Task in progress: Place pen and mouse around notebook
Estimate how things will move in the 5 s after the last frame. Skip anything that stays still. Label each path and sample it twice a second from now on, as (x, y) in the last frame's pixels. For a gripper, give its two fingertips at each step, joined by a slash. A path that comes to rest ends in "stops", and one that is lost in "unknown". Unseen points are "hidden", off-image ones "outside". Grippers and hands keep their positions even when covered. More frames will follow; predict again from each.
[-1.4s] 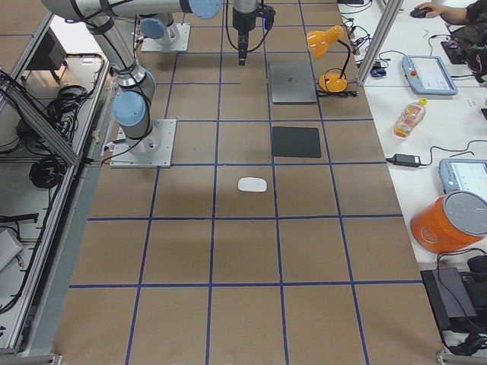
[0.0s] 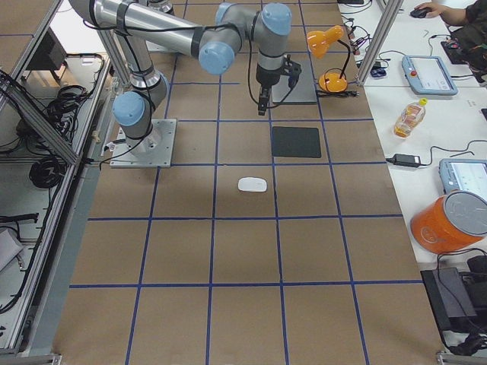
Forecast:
white computer mouse: (253, 185) (253, 185) (253, 185) (253, 185) (253, 185) (253, 185) (253, 185) (253, 185) (257, 180) (267, 166) (278, 154)
pink pen: hidden hidden (245, 14) (245, 14) (245, 14) (246, 15) (246, 29) (244, 54) (243, 72) (241, 77) (240, 81)
right gripper: (261, 116)/(261, 109) (268, 152)/(268, 145) (271, 178)/(271, 170) (268, 187)/(268, 179) (264, 193)/(264, 184) (260, 195)/(261, 185) (258, 195)/(259, 185) (257, 193)/(257, 183) (259, 187)/(260, 177) (269, 173)/(270, 162) (280, 161)/(280, 149)
left gripper: outside outside (246, 10)/(246, 14) (247, 12)/(247, 16) (247, 13)/(248, 17) (247, 14)/(250, 17) (246, 27)/(249, 30) (244, 51)/(248, 52) (242, 67)/(246, 69) (240, 73)/(244, 74) (238, 75)/(243, 76)

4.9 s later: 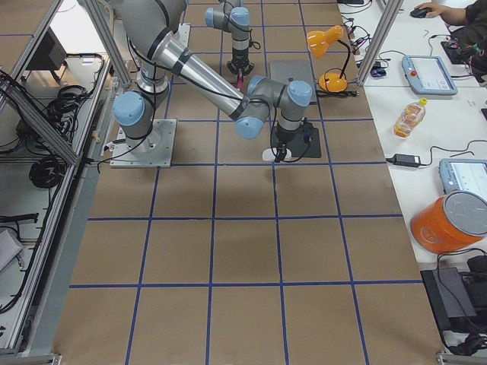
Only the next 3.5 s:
white computer mouse: (276, 155) (286, 148) (297, 141) (301, 139) stops
right gripper: (278, 162)/(278, 151) (289, 155)/(288, 144) (299, 148)/(299, 138) (304, 146)/(304, 135) (302, 139)/(301, 128) (297, 120)/(297, 113) (280, 99)/(280, 92) (260, 76)/(260, 70)
left gripper: (238, 78)/(243, 78) (236, 62)/(244, 66) (234, 47)/(246, 54) (236, 20)/(244, 27) (239, 1)/(242, 5) outside outside outside

